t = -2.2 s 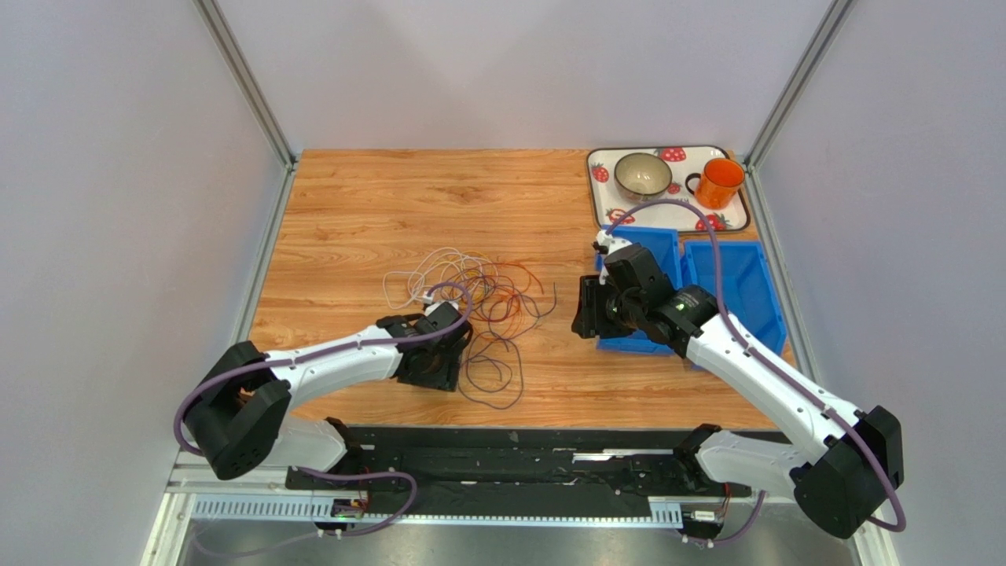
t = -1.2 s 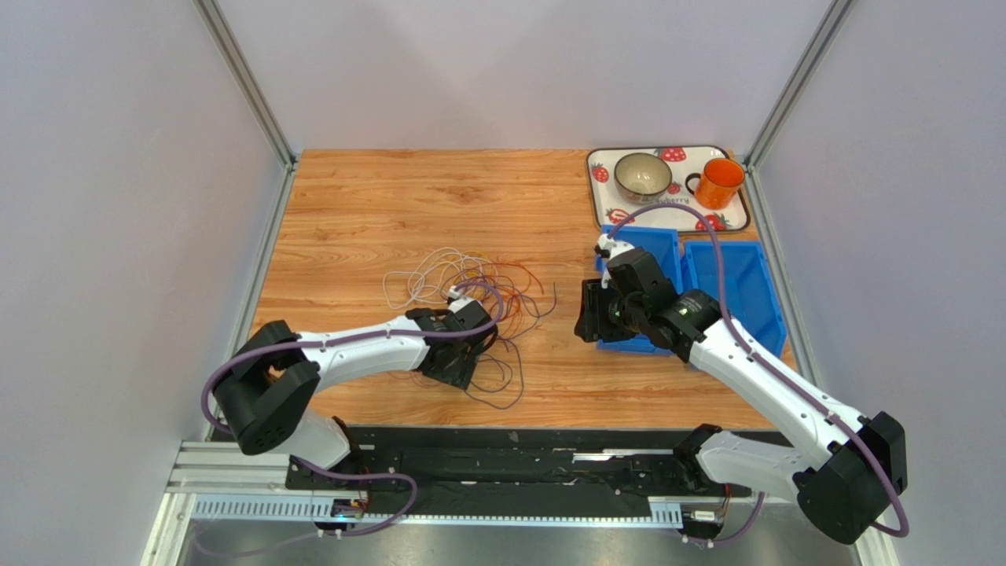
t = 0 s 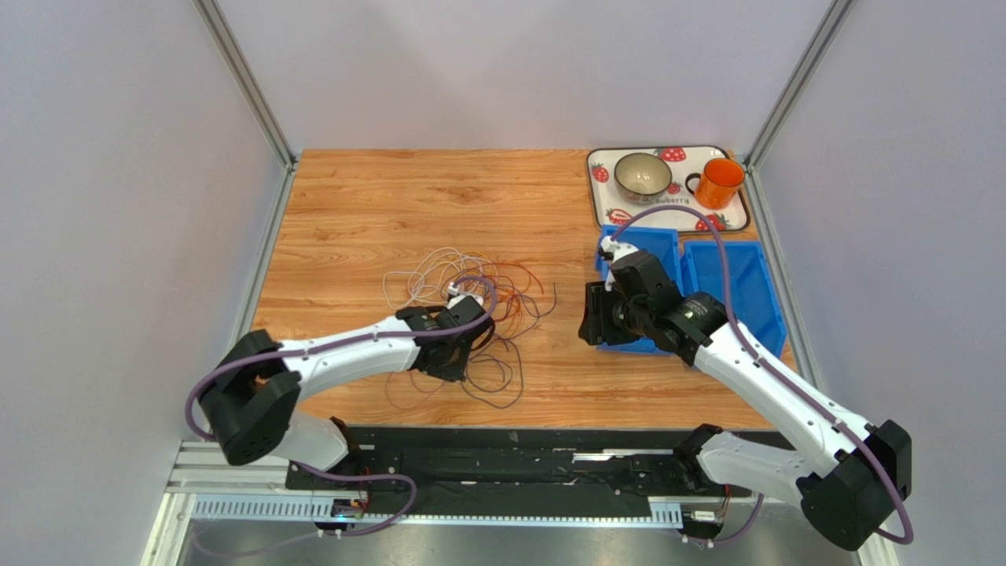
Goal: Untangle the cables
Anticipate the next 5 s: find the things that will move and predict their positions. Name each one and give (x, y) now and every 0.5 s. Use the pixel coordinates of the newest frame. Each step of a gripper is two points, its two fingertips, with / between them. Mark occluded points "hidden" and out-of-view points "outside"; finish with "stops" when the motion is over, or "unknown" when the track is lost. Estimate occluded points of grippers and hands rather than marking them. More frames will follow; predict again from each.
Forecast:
pink cable: (428, 374) (451, 362) (480, 362) (484, 363) (484, 363) (484, 363) (483, 365) (480, 368) (479, 368) (479, 365) (485, 349)
robot's left gripper: (449, 373)/(449, 373) (464, 339)/(464, 339) (492, 352)/(492, 352) (495, 358)/(495, 358) (493, 361)/(493, 361) (494, 360)/(494, 360) (494, 364)/(494, 364) (494, 364)/(494, 364) (494, 365)/(494, 365) (494, 365)/(494, 365) (483, 358)/(500, 373)
robot's right gripper: (581, 334)/(598, 332) (571, 335)/(588, 333) (531, 321)/(549, 324) (495, 339)/(514, 346) (496, 330)/(514, 338) (494, 339)/(512, 350) (495, 335)/(512, 347) (487, 350)/(499, 357) (476, 341)/(494, 352) (482, 352)/(483, 353) (487, 343)/(487, 343)

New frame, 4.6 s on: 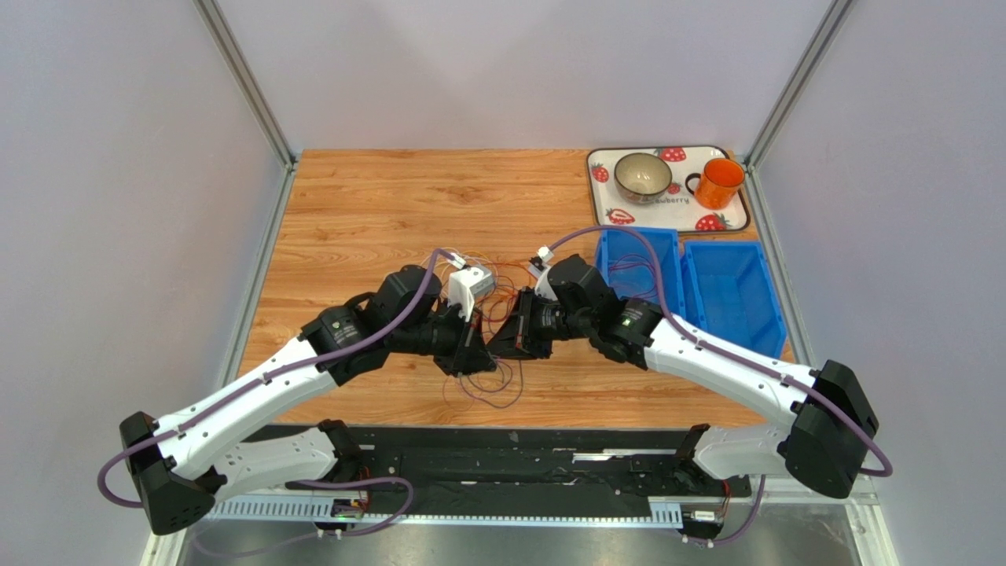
pink cable: (479, 365) (486, 346) (523, 299) (599, 253) (664, 259) (647, 264) (638, 282) (635, 293) stops
robot's left gripper: (495, 366)/(495, 366) (478, 354)/(497, 371) (434, 342)/(460, 362) (412, 336)/(440, 353) (403, 333)/(432, 350) (403, 333)/(432, 350) (403, 333)/(432, 350) (406, 334)/(434, 350) (411, 335)/(439, 350) (446, 341)/(473, 352) (442, 333)/(471, 337)
robot's right gripper: (483, 353)/(483, 353) (490, 332)/(490, 332) (519, 272)/(519, 272) (591, 220)/(591, 220) (684, 214)/(684, 214) (679, 222)/(679, 222) (659, 241)/(659, 241) (638, 250)/(656, 256) (653, 251)/(688, 261) (647, 285)/(679, 294) (636, 309)/(668, 318)

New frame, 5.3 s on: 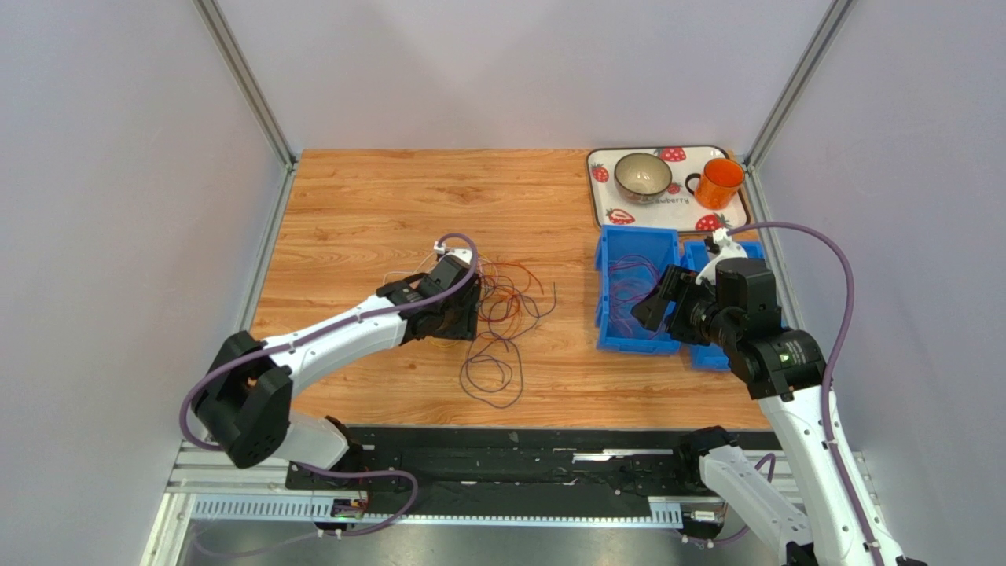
orange cable: (503, 291) (503, 291) (502, 290) (496, 256) (503, 271) (510, 321) (504, 318) (503, 318) (499, 313) (466, 254) (420, 160)
dark red cable: (500, 300) (500, 300) (500, 300) (501, 284) (522, 295) (539, 322) stops
dark blue cable: (490, 346) (490, 346) (490, 346) (494, 328) (498, 324) (493, 341) (489, 343) (489, 343) (487, 339) (485, 329) (491, 332)
dark purple cable: (506, 305) (506, 305) (506, 304) (503, 275) (509, 295) (513, 342) (506, 340) (505, 340) (500, 334) (476, 300) (450, 227)
robot's left gripper: (448, 328)/(471, 330) (460, 316)/(478, 317) (470, 316)/(470, 316) (478, 253)/(478, 253) (456, 145)/(456, 145) (484, 298)/(484, 298) (486, 281)/(486, 281) (483, 281)/(483, 281) (482, 281)/(482, 281) (449, 164)/(449, 164) (378, 53)/(378, 53)
robot's right gripper: (635, 310)/(665, 318) (632, 311)/(662, 319) (629, 313)/(659, 321) (627, 313)/(657, 321) (627, 313)/(656, 321) (589, 321)/(615, 321) (537, 325)/(565, 322) (522, 317)/(548, 312) (527, 318)/(528, 318) (531, 330)/(531, 330) (533, 330)/(533, 330)

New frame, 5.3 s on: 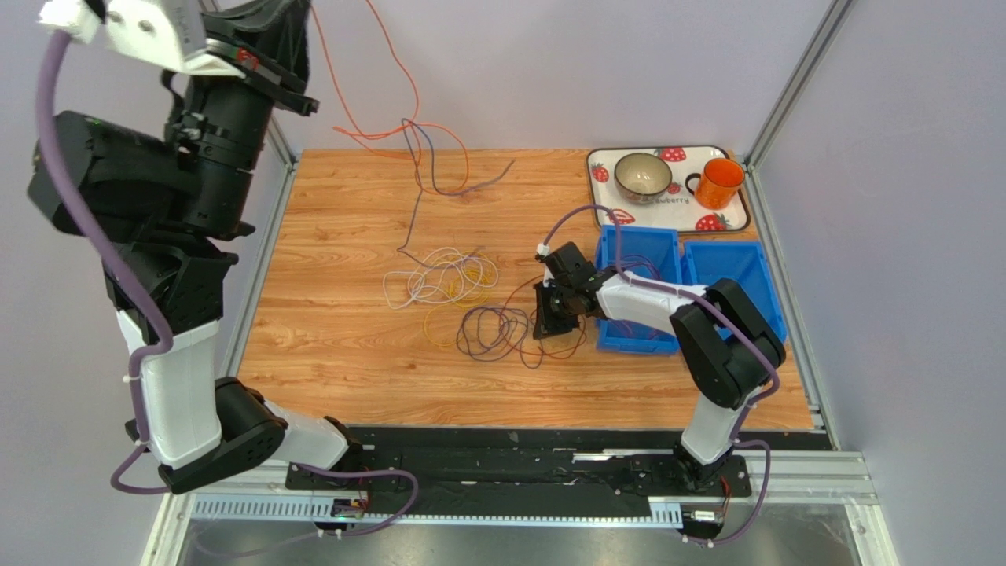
orange cable: (393, 107) (382, 147) (468, 200) (475, 253) (479, 262) (480, 263) (481, 263) (483, 267) (487, 284) (497, 281) (489, 267)
dark purple cable: (435, 186) (398, 229) (493, 251) (494, 303) (497, 310) (497, 310) (497, 309) (498, 303) (506, 266) (536, 242) (555, 246)
robot's left gripper: outside (343, 44)/(343, 44) (440, 141)/(440, 141) (469, 188)/(469, 188) (475, 203)/(475, 203) (477, 203)/(477, 203) (479, 205)/(479, 205) (476, 211)/(476, 211) (481, 233)/(481, 233) stops
robot's right gripper: (535, 335)/(535, 335) (517, 291)/(540, 288) (537, 277)/(559, 270) (518, 277)/(536, 274) (500, 289)/(517, 286) (503, 292)/(520, 288) (505, 293)/(514, 291) (506, 288)/(506, 288) (509, 249)/(509, 249) (557, 203)/(557, 203) (553, 213)/(553, 213)

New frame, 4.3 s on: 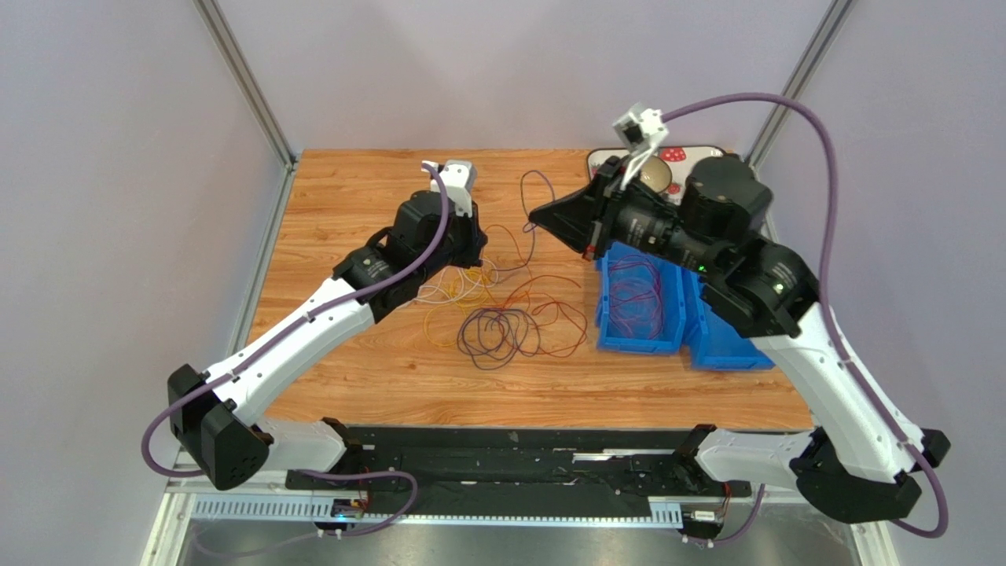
orange cable: (497, 280) (497, 283) (472, 231) (465, 222) (468, 227) (480, 235) (483, 242) (502, 235) (549, 205) (611, 290) (576, 342)
dark purple cable: (522, 241) (565, 244) (531, 251) (521, 305) (519, 319) stops
robot's left gripper: (485, 237)/(485, 237) (484, 240)/(484, 240) (460, 184)/(460, 184) (427, 157)/(427, 157) (442, 171)/(442, 171) (460, 184)/(460, 184) (471, 191)/(471, 191) (472, 195)/(472, 195) (437, 232)/(480, 235) (417, 270)/(460, 275) (386, 306)/(428, 315)
robot's right gripper: (532, 213)/(532, 213) (568, 197)/(568, 197) (547, 232)/(547, 232) (517, 263)/(550, 256) (501, 272)/(531, 264) (489, 247)/(517, 253) (482, 247)/(507, 259) (497, 252)/(497, 252) (573, 198)/(573, 198) (631, 205)/(631, 205) (620, 246)/(643, 255)

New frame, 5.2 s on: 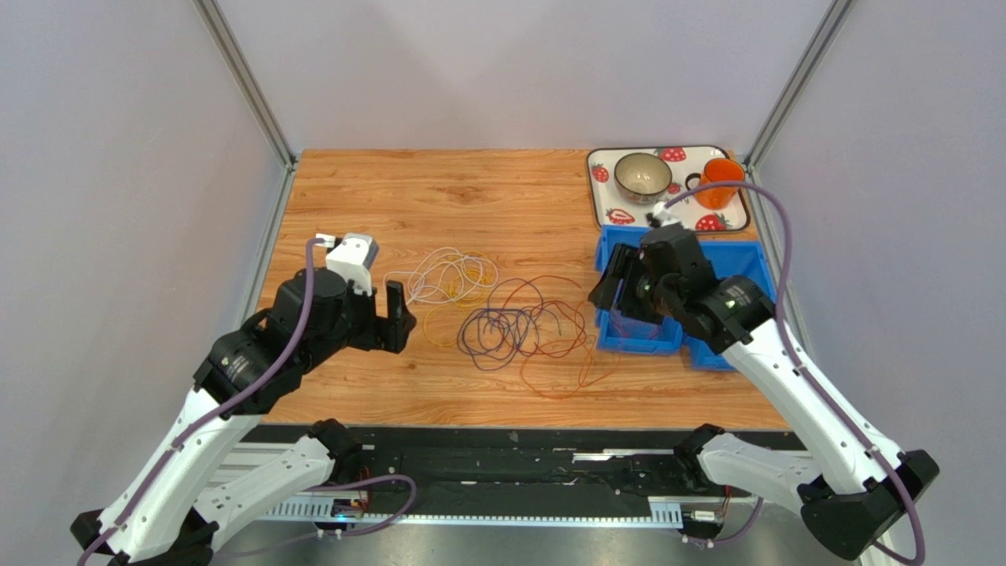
orange cable: (563, 362) (563, 362) (563, 362) (564, 363) (599, 316) (627, 286) (639, 280) (640, 288) (637, 297) (637, 307) (637, 307)
robot's left gripper: (370, 309)/(414, 319) (356, 324)/(399, 333) (354, 320)/(397, 329) (354, 320)/(397, 328) (354, 319)/(397, 327) (354, 319)/(397, 327) (354, 319)/(397, 327) (355, 319)/(397, 327) (356, 319)/(399, 327) (357, 319)/(399, 328) (397, 322)/(430, 329)
robot's right gripper: (592, 296)/(621, 304) (574, 356)/(604, 361) (575, 360)/(597, 364) (586, 364)/(586, 364) (598, 307)/(598, 307) (638, 279)/(638, 279) (662, 271)/(662, 271) (672, 271)/(672, 271) (643, 273)/(683, 279) (638, 271)/(684, 281) (604, 290)/(644, 299)

